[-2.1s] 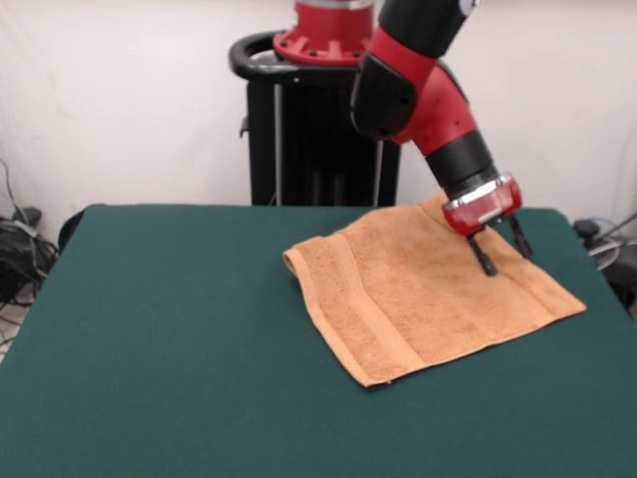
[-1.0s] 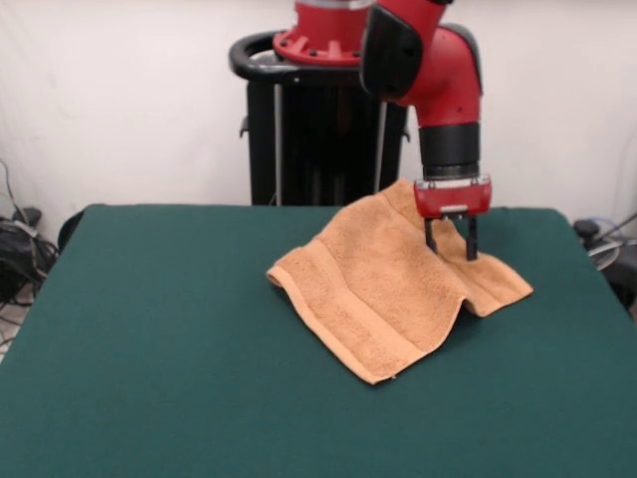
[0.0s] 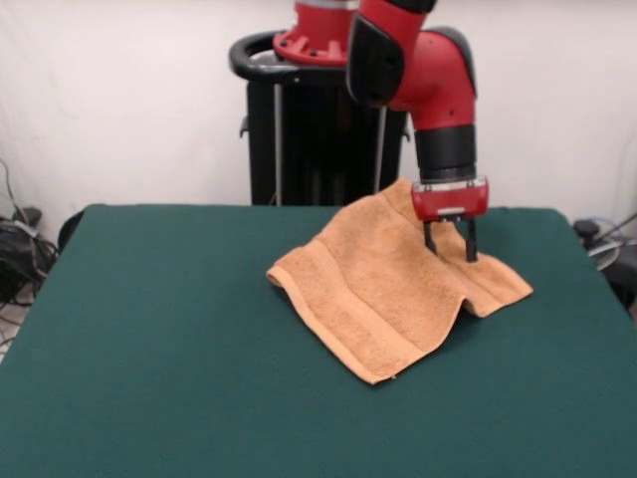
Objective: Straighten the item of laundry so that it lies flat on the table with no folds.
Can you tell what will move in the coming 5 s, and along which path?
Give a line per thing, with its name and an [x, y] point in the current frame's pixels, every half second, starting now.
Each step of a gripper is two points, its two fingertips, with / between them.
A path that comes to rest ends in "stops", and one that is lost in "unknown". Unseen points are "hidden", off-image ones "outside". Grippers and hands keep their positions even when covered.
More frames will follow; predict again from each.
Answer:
gripper: [467, 259]/[439, 261] [467, 258]/[440, 261] [467, 258]/[440, 261] [468, 258]/[441, 261] [469, 258]/[441, 261] [469, 258]/[441, 261] [469, 262]/[442, 262] [468, 268]/[441, 263] [466, 273]/[441, 264] stops

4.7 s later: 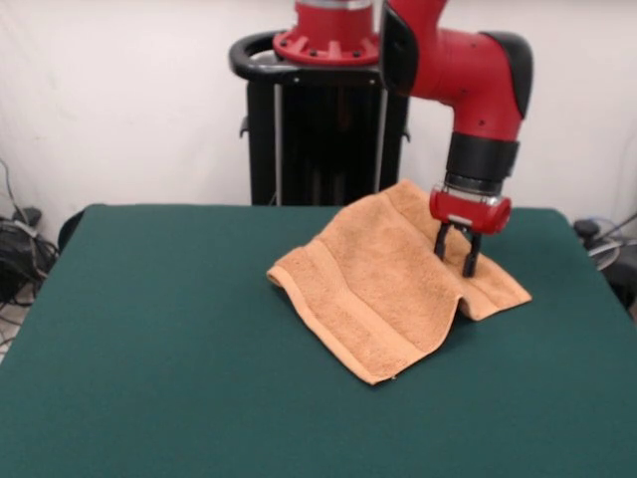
orange towel: [392, 275] [392, 275] [395, 275] [401, 274] [408, 273] stops
gripper: [462, 271]/[443, 265] [462, 271]/[443, 265] [462, 271]/[443, 265] [474, 267]/[471, 266] [482, 266]/[482, 266] stops

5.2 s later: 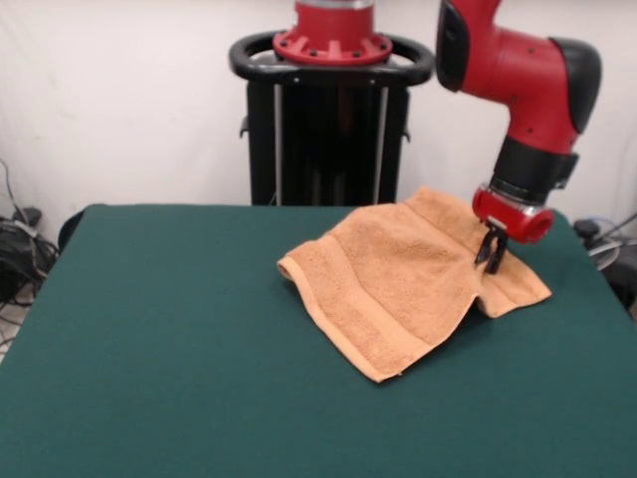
orange towel: [410, 273] [410, 273] [411, 273] [418, 274] [444, 277] [458, 279] [467, 281] [484, 286] [497, 290] [497, 291] [505, 295]
gripper: [484, 269]/[484, 269] [484, 269]/[484, 269] [485, 268]/[485, 268] [492, 269]/[492, 269] [523, 276]/[523, 276] [540, 282]/[540, 282] [549, 284]/[549, 284] [568, 292]/[568, 292] [587, 300]/[587, 300] [589, 301]/[589, 301] [600, 305]/[591, 302]

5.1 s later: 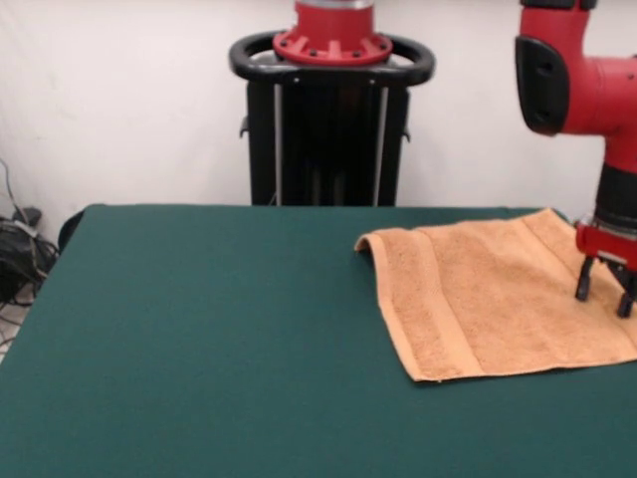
orange towel: [507, 296] [507, 296] [503, 295] [474, 288] [447, 274] [448, 273] [452, 273] [453, 273] [453, 273] [454, 273] [463, 272]
gripper: [606, 308]/[593, 302] [623, 313]/[592, 302] [620, 310]/[588, 301] [552, 290]/[523, 282] [498, 264]/[473, 256] [509, 255]/[485, 249] [528, 259]/[505, 252] [527, 260]/[506, 253] [529, 261]/[508, 253] [528, 261]/[508, 253] [529, 254]/[515, 242]

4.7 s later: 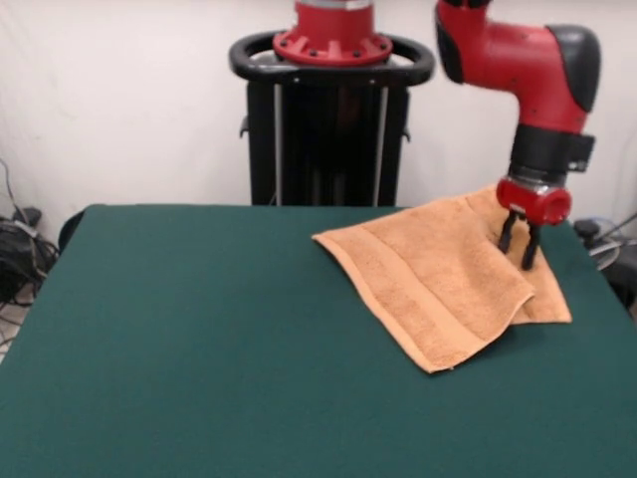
orange towel: [454, 273] [469, 272] stops
gripper: [524, 263]/[506, 253] [565, 224]/[548, 210] [575, 144]/[557, 129] [514, 178]/[495, 165] [462, 193]/[442, 182] [434, 197]/[416, 185] [418, 206]/[401, 194] [410, 210]/[393, 198] [408, 201]/[390, 190] [385, 195]/[369, 183] [381, 215]/[364, 203]

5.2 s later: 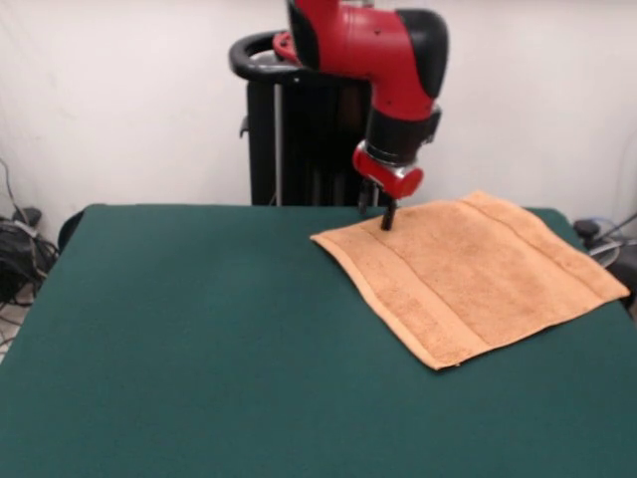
gripper: [383, 222]/[365, 210] [382, 225]/[364, 213] [381, 225]/[362, 214] [378, 227]/[358, 217] [375, 227]/[353, 219] [374, 227]/[351, 221] [374, 227]/[350, 221] [373, 227]/[349, 223] stops

